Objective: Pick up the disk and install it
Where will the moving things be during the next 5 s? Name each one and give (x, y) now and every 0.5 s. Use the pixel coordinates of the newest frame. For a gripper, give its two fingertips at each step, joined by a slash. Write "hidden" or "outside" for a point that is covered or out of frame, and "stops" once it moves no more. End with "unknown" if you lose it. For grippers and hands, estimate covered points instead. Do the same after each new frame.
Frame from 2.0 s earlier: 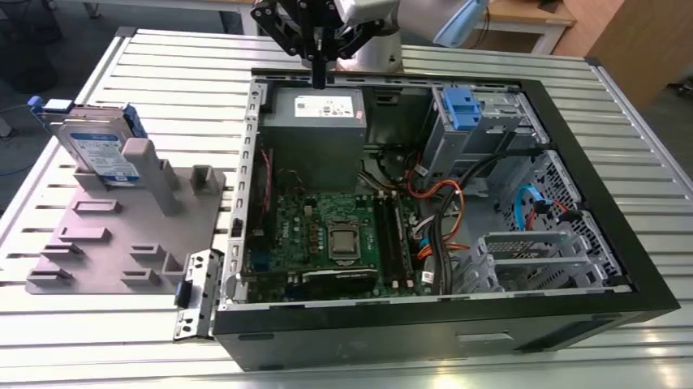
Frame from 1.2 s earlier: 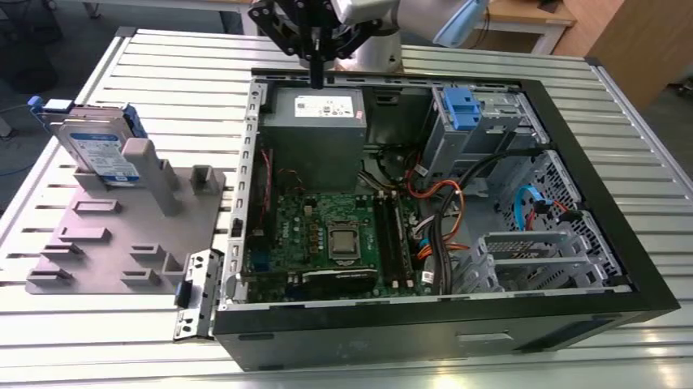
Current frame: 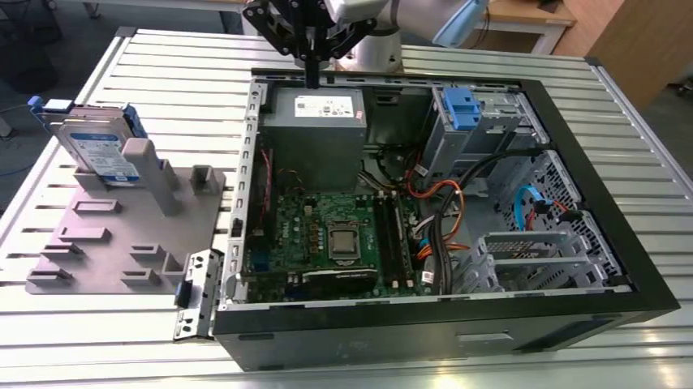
black robot gripper: (310, 88)/(315, 88) (306, 88)/(312, 88) (303, 88)/(309, 88) (300, 88)/(305, 88) (294, 87)/(300, 87) (289, 87)/(294, 87) (283, 87)/(288, 87) (276, 86)/(281, 86) (270, 86)/(275, 86) (263, 85)/(268, 85) (256, 85)/(261, 85)

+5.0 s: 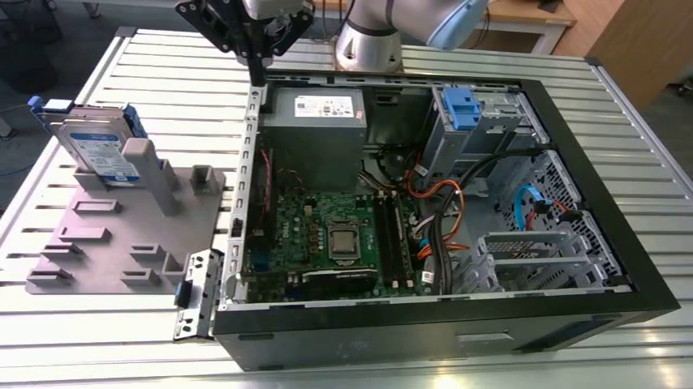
black robot gripper: (256, 85)/(261, 85) (248, 85)/(254, 85) (241, 85)/(246, 85) (234, 84)/(239, 84) (227, 84)/(232, 84) (220, 83)/(225, 83) (213, 83)/(218, 83) (207, 83)/(212, 83) (200, 83)/(206, 83) (194, 83)/(200, 83) (188, 83)/(194, 83)

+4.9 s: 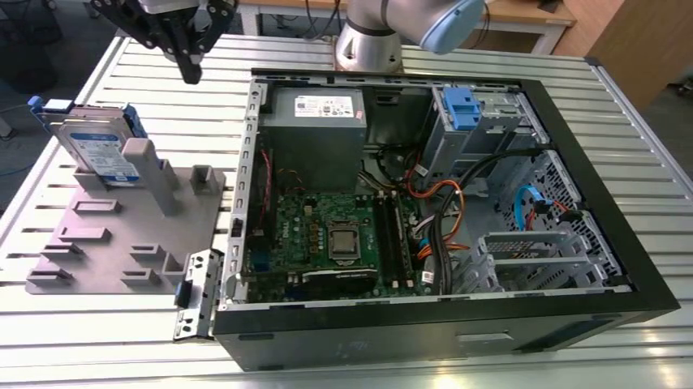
black robot gripper: (189, 83)/(195, 83) (183, 83)/(188, 83) (177, 82)/(182, 82) (172, 82)/(178, 82) (169, 82)/(174, 82) (167, 82)/(173, 82) (167, 82)/(172, 82) (162, 83)/(168, 83) (155, 85)/(160, 85) (147, 86)/(152, 86) (139, 87)/(145, 87)

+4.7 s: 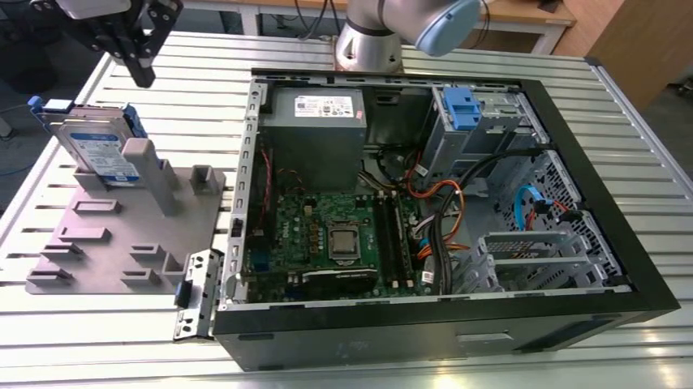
black robot gripper: (143, 86)/(148, 86) (137, 88)/(142, 88) (134, 89)/(139, 89) (133, 89)/(139, 89) (133, 89)/(139, 89) (133, 89)/(139, 89) (132, 90)/(138, 90) (127, 92)/(132, 92) (118, 94)/(123, 94) (114, 95)/(119, 95) (112, 96)/(117, 96)

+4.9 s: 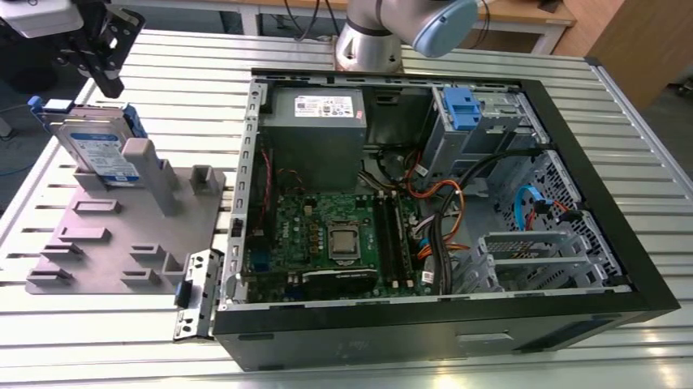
black robot gripper: (112, 96)/(117, 96) (112, 96)/(117, 96) (110, 97)/(115, 97) (105, 98)/(110, 98) (97, 100)/(102, 100) (91, 102)/(96, 102) (86, 102)/(91, 102) (81, 103)/(87, 103) (79, 105)/(84, 105) stops

